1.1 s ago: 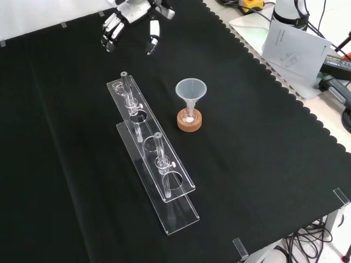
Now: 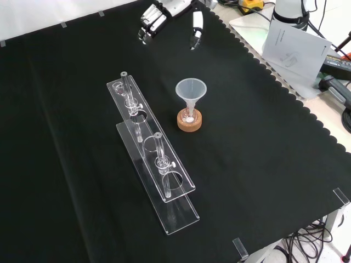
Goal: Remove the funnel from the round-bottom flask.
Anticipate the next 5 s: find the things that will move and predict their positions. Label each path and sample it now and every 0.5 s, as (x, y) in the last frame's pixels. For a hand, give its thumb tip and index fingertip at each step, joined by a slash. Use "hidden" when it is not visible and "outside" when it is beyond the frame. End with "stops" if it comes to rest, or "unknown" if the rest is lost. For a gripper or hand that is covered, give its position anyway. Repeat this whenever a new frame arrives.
white five-fingered robot hand: (192, 48)/(145, 43) (204, 56)/(157, 53) (216, 63)/(168, 64) (223, 71)/(174, 75) (220, 80)/(173, 86) (217, 86)/(171, 92) (215, 89)/(169, 95) (214, 92)/(169, 100) (212, 94)/(169, 102) (210, 93)/(170, 100) (209, 91)/(171, 95)

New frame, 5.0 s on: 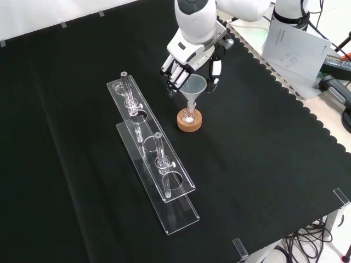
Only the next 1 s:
translucent plastic funnel: (191, 89) (192, 80) (194, 59)
white five-fingered robot hand: (209, 91)/(171, 95) (209, 83)/(171, 85) (212, 63)/(172, 64)

